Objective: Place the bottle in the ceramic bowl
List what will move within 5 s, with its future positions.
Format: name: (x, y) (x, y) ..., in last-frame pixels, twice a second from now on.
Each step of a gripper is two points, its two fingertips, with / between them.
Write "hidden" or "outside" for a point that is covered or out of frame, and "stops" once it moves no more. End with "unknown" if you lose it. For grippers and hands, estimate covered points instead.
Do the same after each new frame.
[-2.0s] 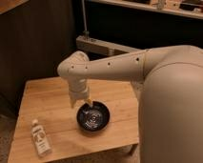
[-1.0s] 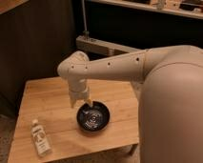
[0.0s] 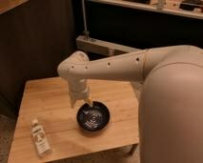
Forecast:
robot's right gripper: (71, 107)/(90, 105) (71, 107)/(90, 105) (71, 107)/(90, 105) (71, 107)/(90, 105) (58, 109)/(78, 105) (34, 117)/(56, 108) (29, 116)/(50, 107) (24, 123)/(44, 111) (28, 132)/(47, 120) (29, 133)/(48, 122) (26, 140)/(45, 128)

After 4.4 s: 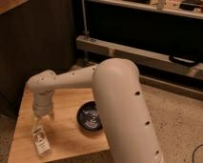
clear plastic bottle with white label: (41, 139) (41, 139) (41, 139) (41, 139) (41, 139) (41, 139) (41, 139) (41, 139) (41, 139) (41, 138) (43, 133)
robot's right gripper: (30, 131)/(49, 121) (26, 139)/(46, 127) (27, 142)/(46, 130) (26, 143)/(46, 131) (26, 145)/(45, 132) (26, 146)/(46, 133) (26, 146)/(45, 133) (26, 145)/(45, 132) (26, 147)/(45, 133) (31, 146)/(45, 136) (40, 139)/(41, 138)

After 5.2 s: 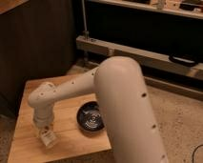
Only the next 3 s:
clear plastic bottle with white label: (44, 132) (59, 119) (74, 106) (81, 104) (84, 106) (87, 106) (89, 107)
robot's right gripper: (41, 135)/(42, 134) (51, 118)/(53, 117) (73, 108)/(74, 107) (80, 106)/(82, 105) (83, 107)/(84, 107) (82, 108)/(90, 106) (79, 111)/(95, 107)

